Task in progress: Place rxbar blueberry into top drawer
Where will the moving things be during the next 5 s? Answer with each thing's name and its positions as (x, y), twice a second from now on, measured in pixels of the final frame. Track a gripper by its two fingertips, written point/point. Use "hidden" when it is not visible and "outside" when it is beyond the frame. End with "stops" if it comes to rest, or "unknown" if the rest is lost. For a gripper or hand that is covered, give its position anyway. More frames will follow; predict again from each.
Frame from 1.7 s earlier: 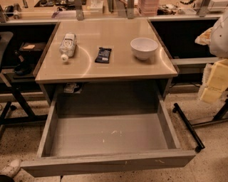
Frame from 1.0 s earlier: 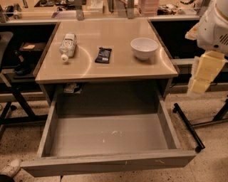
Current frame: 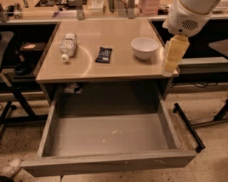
robot gripper with yellow fingers: (166, 75)/(165, 68) (141, 55)/(141, 49) (127, 49)/(128, 44) (119, 50)/(121, 45) (111, 54)/(114, 47) (106, 56)/(108, 49) (105, 60)/(107, 52) (104, 65)/(106, 55) (104, 67)/(106, 57) (103, 67)/(106, 57) (103, 65)/(105, 59)

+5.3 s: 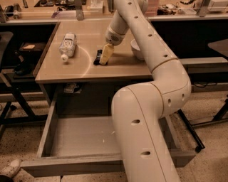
dark blue rxbar blueberry bar: (102, 58) (102, 58) (102, 58) (101, 54) (101, 50) (100, 48) (99, 49) (97, 44) (97, 46) (97, 56) (97, 70)
robot gripper with yellow fingers: (102, 64)/(104, 60) (102, 64)/(104, 60) (102, 64)/(104, 60) (102, 60)/(104, 56) (102, 57)/(103, 53) (101, 55)/(103, 51) (100, 56)/(102, 52) (97, 51)/(99, 47) (97, 54)/(99, 50) (98, 63)/(99, 59) (97, 77)/(99, 73)

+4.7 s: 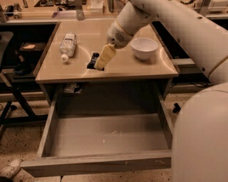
dark blue rxbar blueberry bar: (98, 62) (97, 74) (97, 81) (97, 89) (98, 106) (97, 109) (95, 119) (95, 124) (94, 128) stops
robot gripper with yellow fingers: (98, 69)/(99, 64) (97, 81)/(99, 77) (97, 88)/(98, 84) (97, 97)/(98, 92) (97, 113)/(98, 108) (95, 117)/(97, 111) (94, 126)/(95, 121) (92, 131)/(94, 125) (91, 134)/(93, 129) stops

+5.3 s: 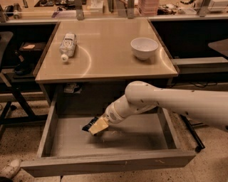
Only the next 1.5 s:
dark blue rxbar blueberry bar: (94, 126) (96, 125) (100, 133) (100, 133)

